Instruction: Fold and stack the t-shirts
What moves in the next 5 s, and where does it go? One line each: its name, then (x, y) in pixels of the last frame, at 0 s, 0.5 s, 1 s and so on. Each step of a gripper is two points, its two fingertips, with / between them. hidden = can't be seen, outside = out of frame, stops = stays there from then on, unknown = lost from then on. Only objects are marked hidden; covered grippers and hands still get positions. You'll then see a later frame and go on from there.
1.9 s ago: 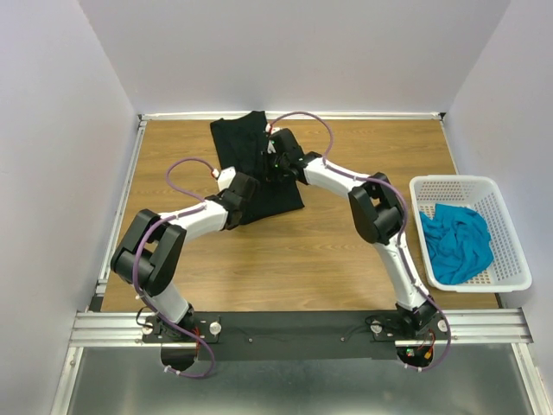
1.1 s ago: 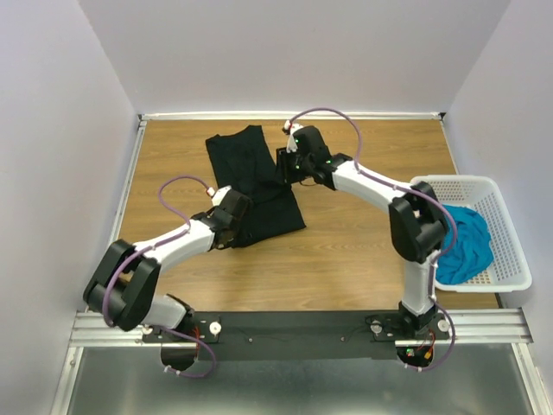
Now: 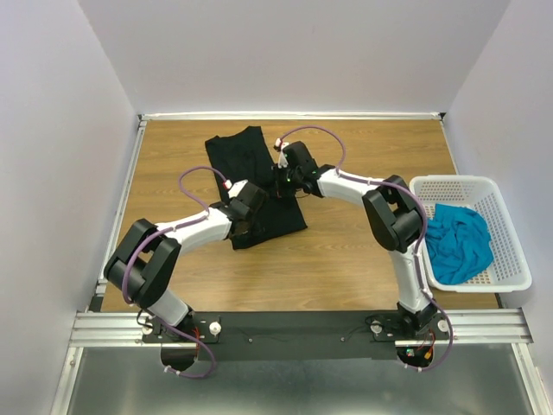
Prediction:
robot's left gripper: (254, 233)/(258, 232) (249, 233)/(253, 232) (239, 218)/(244, 216) (230, 204)/(234, 202) (226, 179)/(235, 176) (228, 198)/(232, 196) (223, 196)/(225, 194) (211, 188)/(221, 183) (221, 232)/(222, 231) (227, 235)/(228, 235) (233, 218)/(239, 214)
robot's right gripper: (271, 194)/(271, 194) (268, 178)/(270, 177) (279, 212)/(281, 211) (282, 220)/(285, 220) (282, 218)/(285, 217) (279, 185)/(282, 185) (284, 182)/(286, 182) (283, 184)/(286, 184) (272, 226)/(274, 227) (288, 230)/(290, 231) (286, 204)/(289, 205)

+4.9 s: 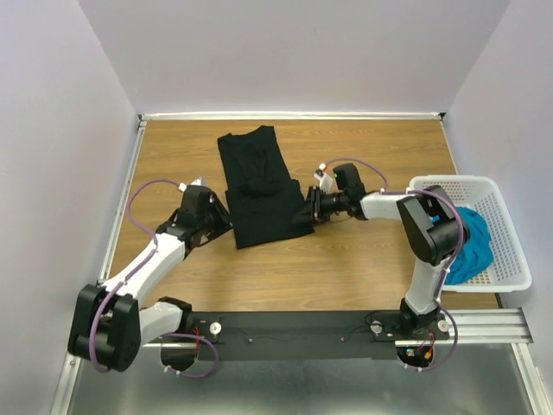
robot's left gripper: (230, 226)/(238, 222) (243, 193)/(245, 192) (240, 195)/(242, 194) (230, 203)/(239, 197) (226, 243)/(245, 235) (229, 244)/(248, 237) (231, 247)/(250, 240) (229, 249)/(248, 243) (230, 241)/(248, 234) (228, 245)/(245, 238) (242, 237)/(243, 237)
robot's right gripper: (293, 221)/(295, 223) (264, 180)/(266, 181) (261, 187)/(263, 189) (274, 180)/(280, 183) (301, 213)/(314, 214) (307, 224)/(319, 223) (303, 227)/(312, 226) (305, 229)/(305, 229) stops

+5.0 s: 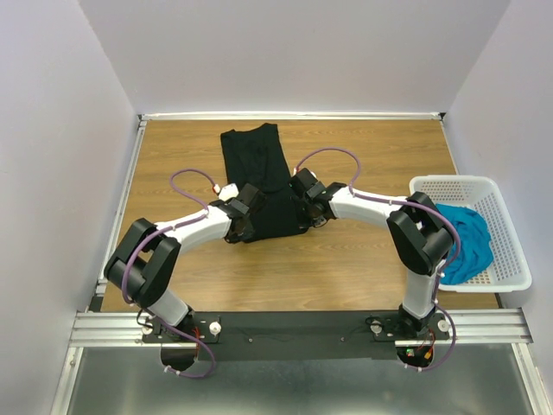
black t-shirt: (264, 184) (277, 199) (291, 214) (293, 198) (295, 180) (297, 168) (294, 177) (288, 202) (284, 222) (287, 222) (292, 219)
robot's left gripper: (242, 237)/(243, 237) (253, 261)/(253, 261) (257, 255)/(257, 255) (254, 201)/(254, 201) (263, 162)/(263, 162) (268, 158)/(268, 158) (268, 166)/(268, 166) (256, 225)/(256, 225) (258, 194)/(258, 194) (264, 195)/(264, 195) (269, 191)/(269, 191)
robot's right gripper: (305, 229)/(305, 229) (326, 261)/(326, 261) (337, 253)/(337, 253) (333, 199)/(333, 199) (333, 170)/(333, 170) (332, 167)/(332, 167) (327, 172)/(327, 172) (321, 227)/(321, 227) (323, 218)/(323, 218) (326, 222)/(326, 222) (332, 220)/(332, 220)

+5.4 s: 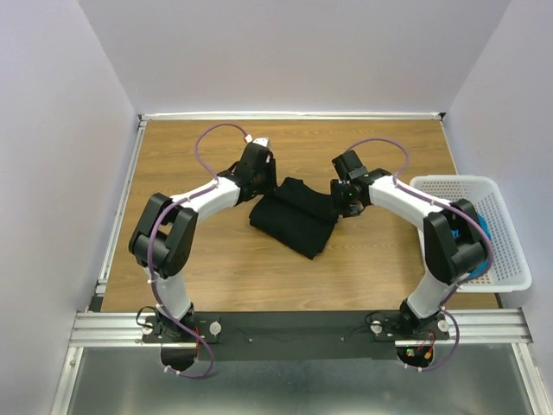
black t-shirt: (295, 217) (295, 217) (297, 216) (315, 205) (323, 201) (323, 201) (321, 203) (313, 214) (307, 220) stops
robot's left gripper: (264, 186)/(277, 186) (240, 182)/(261, 180) (232, 204)/(253, 201) (232, 208)/(253, 206) (241, 201)/(261, 199) (267, 181)/(287, 182) (291, 190)/(302, 191) (276, 229)/(288, 227) (288, 188)/(292, 188) (279, 192)/(282, 191) (278, 188)/(288, 188)
robot's right gripper: (333, 215)/(343, 215) (300, 205)/(308, 203) (298, 211)/(301, 210) (335, 191)/(340, 191) (359, 189)/(364, 190) (373, 193)/(378, 195) (352, 184)/(359, 185) (330, 195)/(336, 196) (327, 197)/(331, 199) (336, 197)/(339, 199) (320, 201)/(322, 202)

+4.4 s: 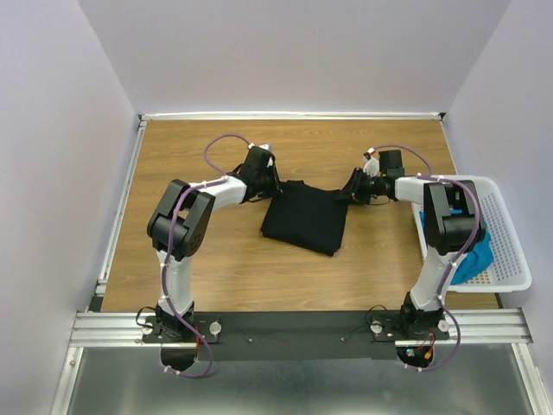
black t-shirt: (307, 217) (306, 216) (305, 216) (302, 216) (296, 219) (296, 219) (295, 219) (294, 217) (293, 216) (298, 217) (299, 217)
robot's left gripper: (281, 193)/(283, 192) (271, 179)/(284, 177) (278, 227)/(278, 227) (272, 227)/(275, 227) (238, 201)/(258, 197) (216, 216)/(237, 210) (234, 230)/(254, 226) (259, 227)/(263, 226) (260, 229)/(260, 229) (266, 237)/(273, 234) (243, 233)/(264, 225)
robot's right gripper: (336, 198)/(338, 200) (327, 190)/(330, 192) (316, 244)/(316, 244) (328, 232)/(328, 232) (279, 219)/(279, 219) (277, 236)/(277, 236) (281, 225)/(281, 225) (294, 247)/(294, 247) (302, 237)/(305, 238) (320, 217)/(335, 220) (322, 226)/(339, 229)

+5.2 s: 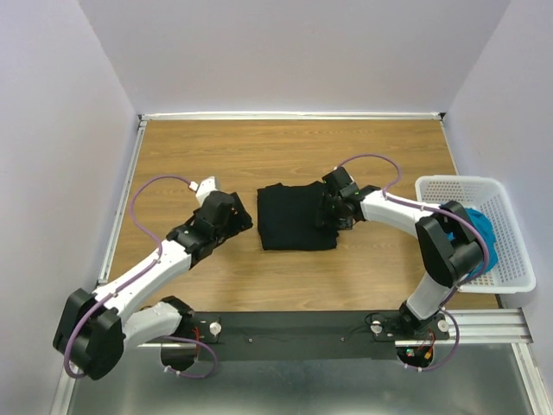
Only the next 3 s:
black t-shirt: (297, 217) (325, 195) (370, 166) (402, 150) (422, 147) (427, 147) (427, 147)
robot's left gripper: (227, 226)/(249, 217) (198, 207)/(222, 197) (190, 211)/(214, 201) (192, 217)/(216, 206) (194, 216)/(217, 205) (185, 205)/(210, 194) (121, 206)/(148, 189)
robot's right gripper: (317, 226)/(333, 228) (338, 208)/(338, 208) (403, 157)/(403, 157) (439, 139)/(439, 139) (451, 144)/(460, 144) (453, 126)/(479, 128) (494, 114)/(535, 132)

